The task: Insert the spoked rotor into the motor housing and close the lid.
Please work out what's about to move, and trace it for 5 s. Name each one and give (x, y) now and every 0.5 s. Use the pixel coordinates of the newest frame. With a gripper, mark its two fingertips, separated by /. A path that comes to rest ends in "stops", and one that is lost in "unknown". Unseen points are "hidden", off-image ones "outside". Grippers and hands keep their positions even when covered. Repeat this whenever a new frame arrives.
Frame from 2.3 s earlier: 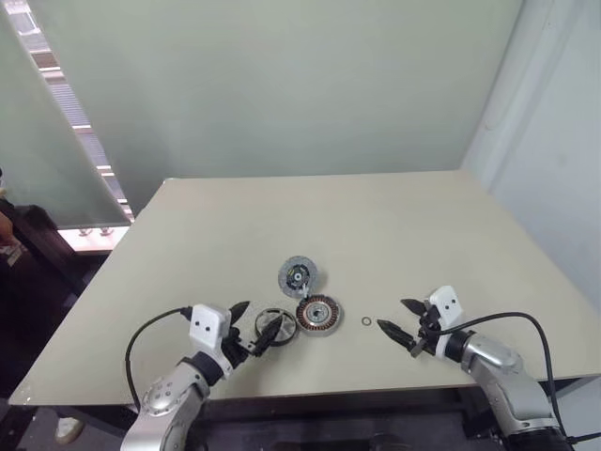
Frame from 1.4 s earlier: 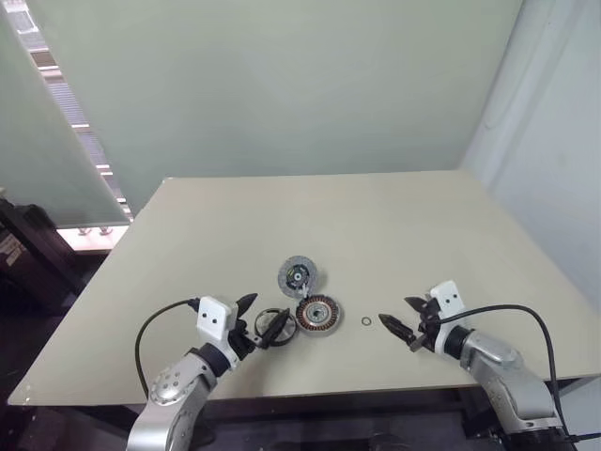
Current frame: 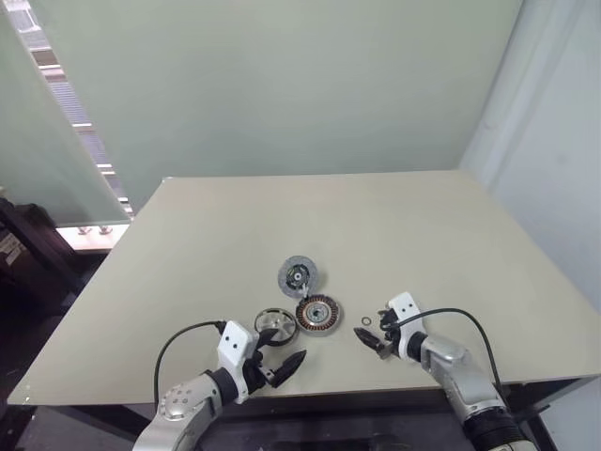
small metal washer: (366, 320) (366, 314) (366, 305) (352, 299) (327, 307) (316, 312) stops
left gripper: (278, 330)/(306, 350) (276, 328)/(304, 349) (273, 326)/(302, 347) (267, 323)/(296, 343) (256, 320)/(285, 340) stops
right gripper: (353, 328)/(377, 312) (356, 319)/(374, 306) (361, 309)/(371, 300) (349, 301)/(356, 295) (324, 310)/(330, 304) (314, 315)/(319, 308) (313, 315)/(319, 309) (313, 316)/(318, 309) (313, 316)/(318, 309) (312, 316)/(318, 309) (307, 317)/(317, 307)

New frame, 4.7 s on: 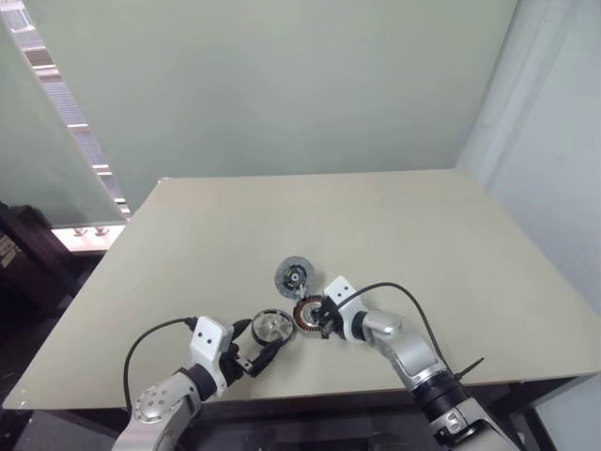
spoked rotor: (274, 326) (274, 326) (274, 326) (274, 326) (274, 326) (274, 326) (274, 326) (274, 326) (272, 322) (270, 308) (305, 292)
left gripper: (252, 319)/(282, 339) (252, 320)/(282, 340) (252, 321)/(282, 340) (251, 322)/(281, 341) (250, 322)/(280, 342) (248, 324)/(279, 341) (248, 331)/(274, 342) (273, 329)/(278, 335) (268, 323)/(271, 328) (264, 310)/(267, 314) (298, 293)/(301, 297)
right gripper: (312, 316)/(317, 309) (304, 317)/(317, 305) (296, 319)/(317, 301) (299, 311)/(319, 295) (307, 299)/(321, 288) (310, 301)/(326, 287) (324, 305)/(329, 300) (330, 307)/(334, 303) (334, 311)/(338, 307) (338, 311)/(343, 307) (346, 319)/(352, 314)

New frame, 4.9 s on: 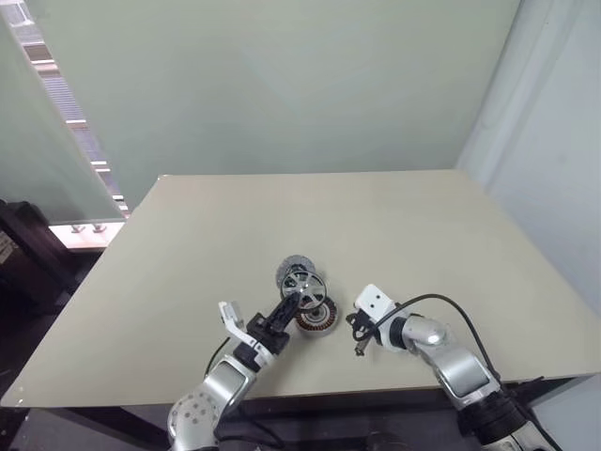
spoked rotor: (303, 290) (310, 297) (317, 304) (315, 310) stops
left gripper: (297, 292)/(300, 296) (305, 298)/(307, 302) (312, 305)/(315, 308) (313, 306)/(317, 310) (301, 305)/(307, 310) (268, 326)/(288, 327) (287, 332)/(296, 334) (297, 325)/(300, 328) (296, 332)/(299, 335) (283, 313)/(287, 314) (262, 301)/(266, 302)
right gripper: (346, 319)/(351, 314) (349, 320)/(355, 316) (353, 322)/(358, 318) (354, 323)/(359, 318) (350, 316)/(355, 312) (339, 304)/(345, 300) (340, 304)/(346, 299) (344, 306)/(350, 302) (347, 307)/(353, 303) (336, 301)/(343, 297) (318, 303)/(324, 299)

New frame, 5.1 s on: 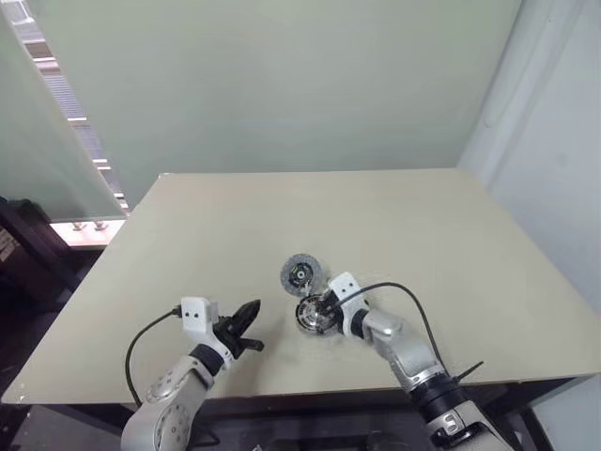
spoked rotor: (317, 313) (317, 313) (317, 313) (316, 314) (316, 314) (316, 314) (319, 309) (317, 328) (306, 330) stops
motor housing with copper coils: (317, 316) (317, 316) (317, 316) (317, 316) (317, 316) (318, 315) (321, 312) (317, 330) (306, 333) stops
round grey motor lid: (300, 275) (300, 275) (300, 275) (300, 275) (300, 275) (302, 275) (330, 271) (334, 288) (334, 300) (345, 298) (341, 299)
left gripper: (257, 300)/(261, 301) (259, 298)/(262, 299) (262, 299)/(265, 301) (264, 303)/(267, 305) (267, 307)/(270, 309) (268, 308)/(270, 310) (267, 308)/(270, 310) (267, 309)/(269, 311) (265, 314)/(268, 317) (255, 318)/(258, 319) (254, 318)/(256, 319)
right gripper: (315, 304)/(320, 300) (319, 318)/(328, 304) (330, 336)/(343, 315) (327, 335)/(337, 309) (322, 336)/(330, 305) (317, 333)/(324, 301) (314, 331)/(325, 297) (309, 345)/(324, 314) (292, 347)/(316, 318) (289, 339)/(317, 316) (277, 343)/(314, 312)

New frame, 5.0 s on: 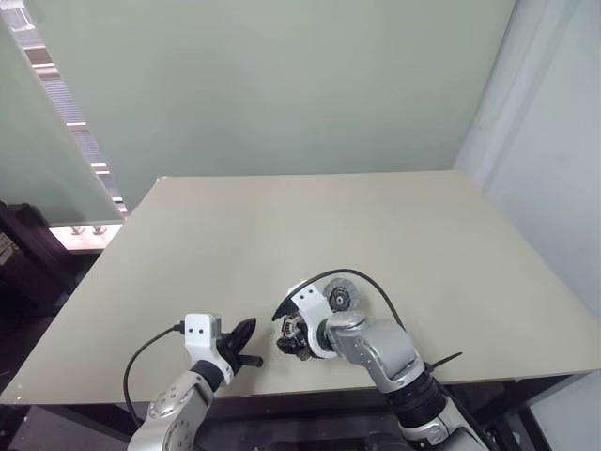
round grey motor lid: (341, 299) (340, 301) (339, 301) (312, 318) (310, 319) (309, 320) (307, 322) (306, 321) (304, 323) stops
left gripper: (254, 318)/(256, 319) (252, 324)/(254, 326) (254, 321)/(257, 324) (254, 320)/(256, 323) (255, 322)/(258, 325) (257, 324)/(260, 326) (259, 325)/(262, 328) (258, 327)/(261, 330) (261, 326)/(264, 329) stops
right gripper: (277, 343)/(314, 312) (275, 289)/(294, 273) (359, 277)/(363, 263) (307, 308)/(322, 293) (307, 319)/(318, 296) (306, 330)/(314, 300) (303, 336)/(309, 303) (298, 330)/(307, 303) (296, 332)/(306, 304) stops

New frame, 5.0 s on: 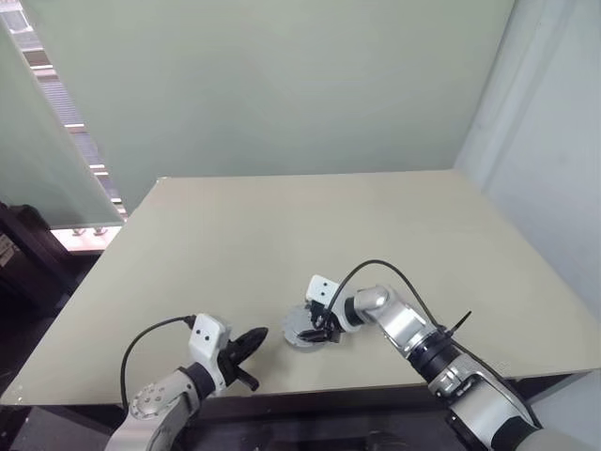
left gripper: (266, 327)/(269, 330) (266, 327)/(269, 330) (266, 324)/(269, 326) (236, 316)/(240, 318) (246, 320)/(249, 322) (268, 321)/(271, 323) (280, 324)/(283, 326) (292, 327)/(294, 330) stops
right gripper: (297, 335)/(306, 306) (295, 335)/(304, 307) (294, 335)/(303, 307) (294, 334)/(304, 306) (295, 334)/(304, 307) (297, 332)/(307, 306) (300, 330)/(313, 305) (303, 328)/(318, 303) (310, 323)/(329, 312) (311, 320)/(330, 323) (312, 317)/(332, 333)

